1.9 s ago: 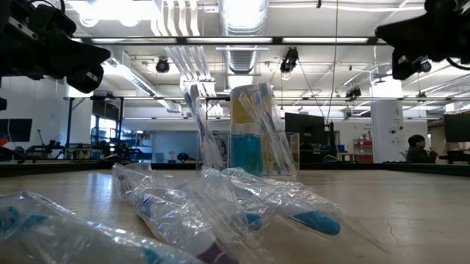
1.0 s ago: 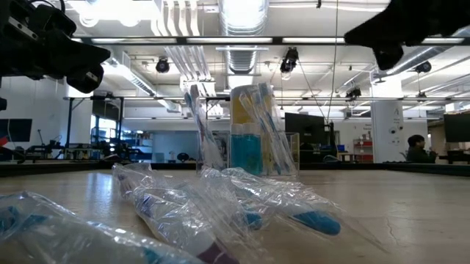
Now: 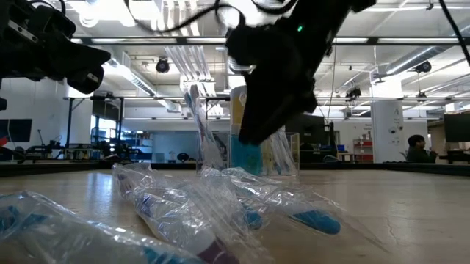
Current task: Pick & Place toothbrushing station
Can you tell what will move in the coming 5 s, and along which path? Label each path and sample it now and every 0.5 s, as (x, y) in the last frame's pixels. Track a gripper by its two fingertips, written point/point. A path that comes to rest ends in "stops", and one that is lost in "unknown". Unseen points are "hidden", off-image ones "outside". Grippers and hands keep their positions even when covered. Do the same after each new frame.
wrapped blue and white toothbrush: (260, 181) (261, 182) (283, 181) (260, 96) (232, 33) (211, 19) (192, 15) (177, 12) stops
robot's left gripper: (108, 60)/(107, 60) (107, 61)/(107, 60) (108, 61)/(107, 60) (108, 56)/(107, 56) (108, 44)/(105, 41) (131, 31)/(113, 14) (162, 11)/outside (181, 15)/outside (181, 8)/outside (177, 0)/outside outside
robot's right gripper: (241, 140)/(251, 143) (240, 189)/(256, 189) (253, 189)/(255, 189) (234, 98)/(234, 98) outside outside outside outside outside stops

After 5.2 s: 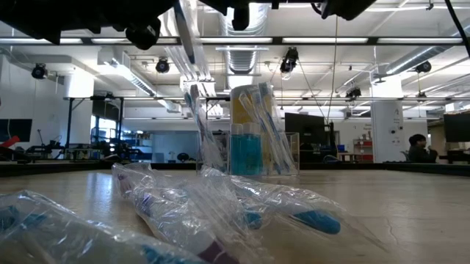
wrapped blue and white toothbrush: (180, 12) (171, 9) (217, 74) (309, 174) (314, 176) (317, 177) (335, 177) (365, 177) (373, 177) stops
robot's left gripper: outside outside outside (118, 13)/(117, 13) (123, 23)/(119, 19) (120, 26)/(117, 21) stops
robot's right gripper: outside outside outside (313, 32)/(313, 32) (344, 98)/(346, 101) (297, 148)/(297, 147) (321, 182)/(321, 182) (447, 187)/(447, 187) (374, 106)/(374, 107) (343, 135)/(351, 140) (347, 159)/(356, 163)

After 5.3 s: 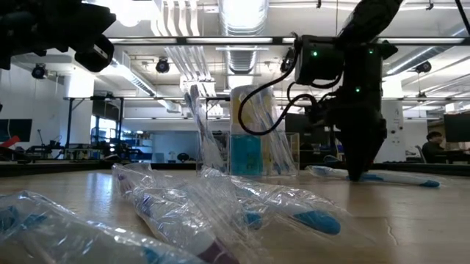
wrapped blue and white toothbrush: (373, 177) (366, 174) (317, 118) (228, 46) (179, 40) (163, 44) (158, 46) (153, 48) (135, 42) (109, 31) (97, 22)
robot's left gripper: (119, 27)/(115, 23) (119, 27)/(115, 23) (119, 21)/(115, 17) (130, 26)/(121, 16) (155, 23)/(136, 1) (163, 15)/outside (162, 12)/outside (155, 4)/(153, 2) outside (114, 2)/(113, 0) outside
robot's right gripper: (354, 185)/(360, 184) (355, 189)/(355, 189) (308, 129)/(308, 130) outside (164, 18)/(165, 20) (151, 15)/(151, 16) (142, 18)/(143, 19) (144, 17)/(145, 20) (160, 13)/(165, 26) outside (323, 11)/(323, 11)

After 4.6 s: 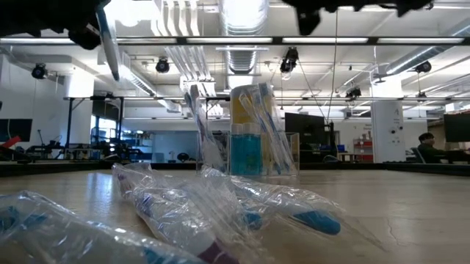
wrapped blue and white toothbrush: (104, 29) (95, 20) hidden hidden hidden hidden hidden (207, 107) (213, 123) (209, 123) (204, 123)
robot's left gripper: (110, 3)/(109, 1) outside outside outside outside (201, 6)/(201, 5) (198, 54)/(198, 53) (206, 89)/(207, 89) (215, 107)/(215, 106) (213, 114)/(216, 113) (211, 106)/(216, 102)
robot's right gripper: outside (331, 16)/(331, 16) (354, 22)/(354, 22) (349, 35)/(349, 35) (349, 34)/(349, 34) (348, 37)/(348, 37) stops

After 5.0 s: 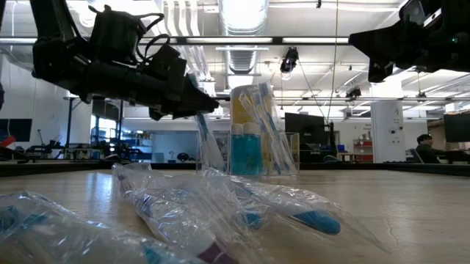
robot's left gripper: (211, 106)/(216, 102) (194, 80)/(198, 70) (146, 42)/(132, 27) (104, 12)/(103, 11) (92, 39)/(92, 39) (94, 51)/(94, 50) stops
robot's right gripper: (348, 38)/(348, 39) (348, 39)/(348, 39) (348, 40)/(348, 40) (349, 42)/(349, 42) (348, 44)/(348, 44) (328, 48)/(328, 48) outside (295, 73)/(296, 75) (215, 135)/(242, 146) (215, 163)/(247, 173) (228, 199)/(251, 199)

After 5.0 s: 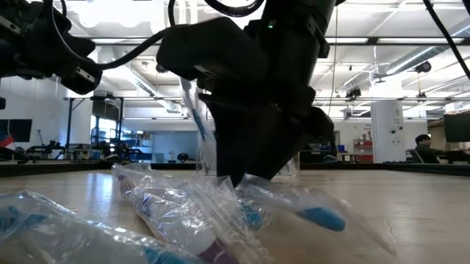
wrapped toothbrush with blue-tipped handle: (281, 199) (301, 187) (273, 1) (310, 1) (346, 1) (352, 6) (321, 17) (286, 56) (283, 91) (280, 115) (280, 125)
robot's left gripper: (93, 51)/(91, 50) (93, 51)/(91, 50) (96, 54)/(95, 53) (100, 57)/(99, 56) (101, 58)/(100, 57) stops
robot's right gripper: (228, 199)/(251, 199) (236, 176)/(237, 176) outside outside outside outside outside (286, 35)/(286, 35) (278, 72)/(278, 72) (274, 97)/(274, 97) (278, 115)/(278, 115)

